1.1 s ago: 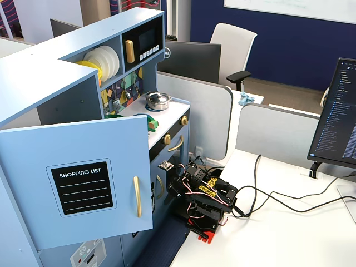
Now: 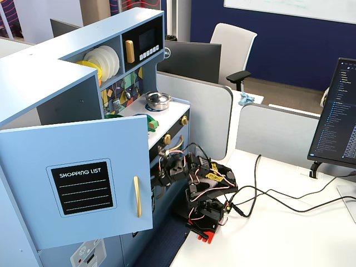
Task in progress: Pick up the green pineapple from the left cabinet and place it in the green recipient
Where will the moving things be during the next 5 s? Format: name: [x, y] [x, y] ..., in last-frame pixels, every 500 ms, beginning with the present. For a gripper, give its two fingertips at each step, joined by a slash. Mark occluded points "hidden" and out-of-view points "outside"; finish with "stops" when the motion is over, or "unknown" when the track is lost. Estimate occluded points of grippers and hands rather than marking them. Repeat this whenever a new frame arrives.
green toy pineapple: hidden hidden hidden hidden hidden hidden hidden hidden hidden [138, 121] [125, 113]
black robot gripper: [141, 185]/[142, 190] [129, 167]/[128, 177] [126, 178]/[124, 193] [118, 178]/[115, 193] [109, 177]/[106, 192] [102, 179]/[99, 191] [102, 182]/[100, 192] [117, 189]/[116, 199] [141, 154]/[140, 164] [138, 120]/[134, 129] [126, 117]/[121, 125]

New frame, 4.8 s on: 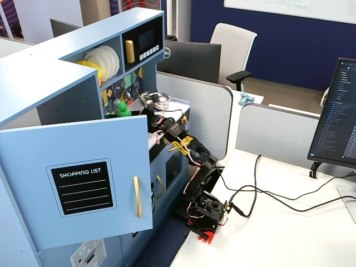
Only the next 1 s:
black robot gripper: [126, 114]/[121, 121] [127, 121]/[122, 130] [129, 128]/[124, 139]

